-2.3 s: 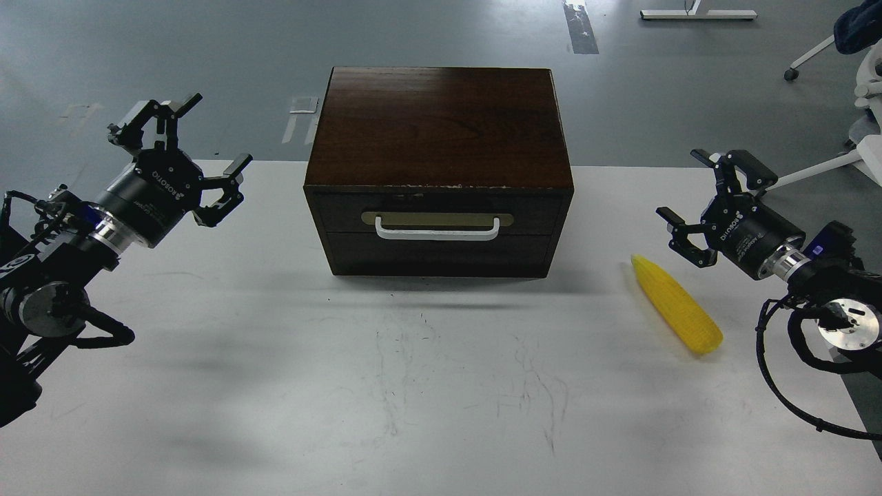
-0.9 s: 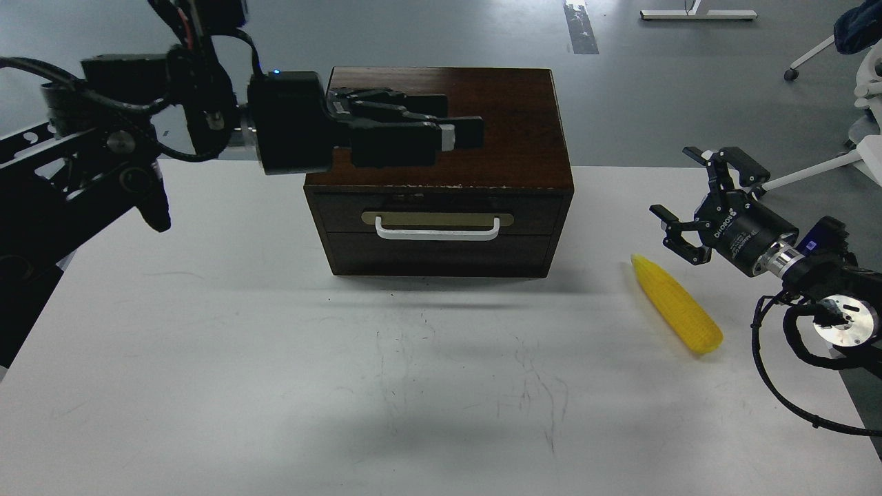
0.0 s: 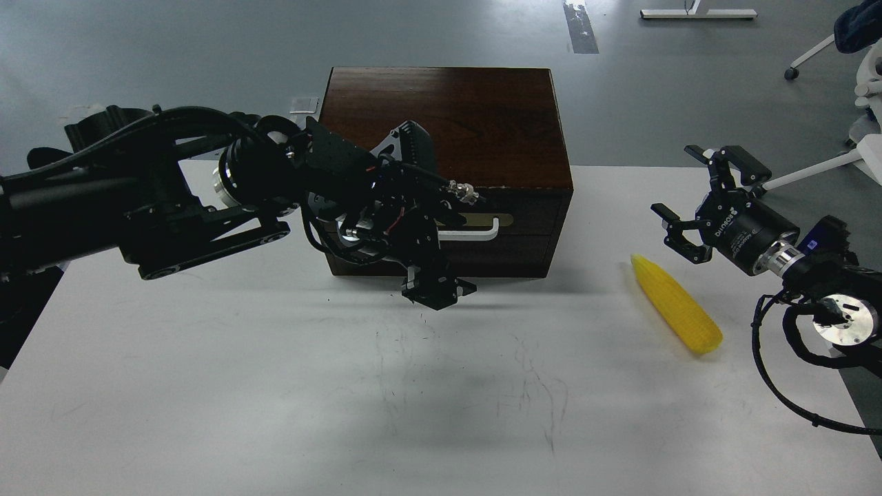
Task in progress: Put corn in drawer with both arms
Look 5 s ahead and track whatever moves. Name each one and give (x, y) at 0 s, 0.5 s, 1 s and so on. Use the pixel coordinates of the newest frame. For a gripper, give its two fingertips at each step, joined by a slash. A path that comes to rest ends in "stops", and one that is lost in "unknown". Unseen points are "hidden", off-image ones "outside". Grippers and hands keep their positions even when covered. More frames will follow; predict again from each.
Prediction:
wooden drawer with white handle: (438, 214) (438, 214) (438, 214) (438, 214) (439, 222) (442, 239) (442, 246) (440, 249) stops
robot's left gripper: (470, 286)/(460, 224) (449, 287)/(437, 229) (444, 283)/(432, 225) (441, 288)/(429, 232) (445, 308)/(435, 250) (453, 353)/(451, 290) (455, 368)/(455, 302) (457, 372)/(459, 305) (455, 360)/(458, 293) (538, 335)/(526, 264) (489, 29)/(475, 80)

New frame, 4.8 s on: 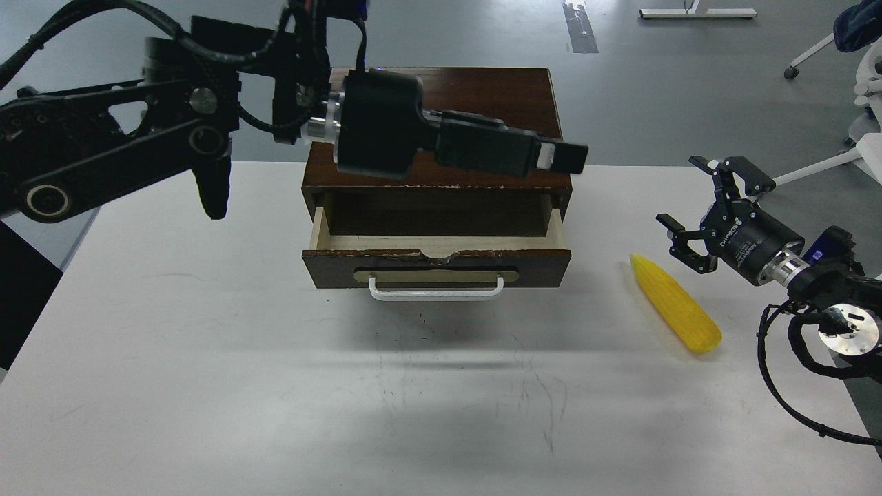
yellow corn cob: (677, 304) (677, 304) (677, 304) (677, 304) (677, 304) (675, 294) (651, 203) (513, 109) (384, 178) (399, 200) (407, 208)
robot's left gripper: (577, 142)/(540, 136) outside/(313, 40) (209, 66)/(244, 126) (223, 65)/(261, 124) (221, 59)/(260, 119) (218, 56)/(258, 116) (216, 52)/(256, 113) (213, 46)/(255, 107) (211, 43)/(253, 105) (203, 42)/(245, 104) (200, 39)/(243, 101)
robot's right gripper: (694, 160)/(662, 213) (690, 165)/(660, 218) (677, 172)/(671, 223) (678, 238)/(716, 249) (657, 291)/(697, 287) (667, 318)/(676, 316) (660, 208)/(663, 207) (517, 123)/(520, 119) (406, 196)/(407, 189) (429, 217)/(430, 203) (432, 234)/(436, 197)

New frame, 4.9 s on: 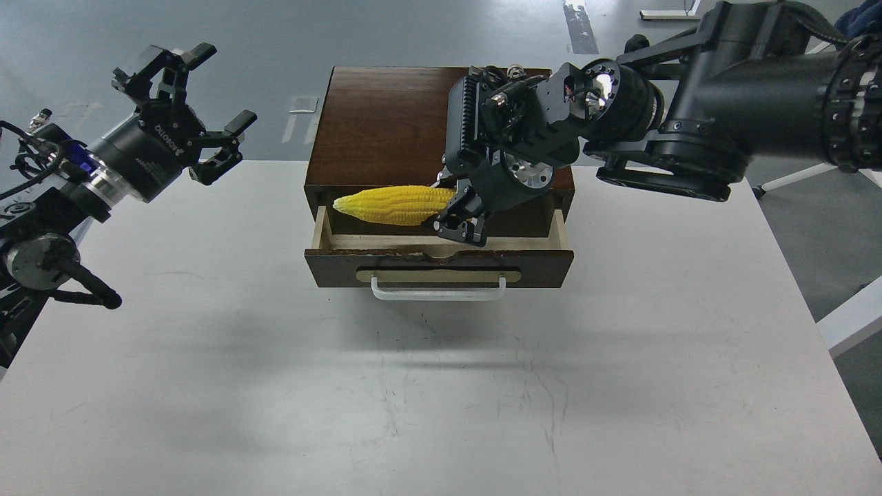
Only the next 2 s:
yellow corn cob: (404, 205) (430, 231) stops
robot's right gripper: (432, 233)/(435, 197) (431, 240)/(435, 194) (386, 177)/(415, 123) outside/(542, 42) (674, 74)/(638, 129)

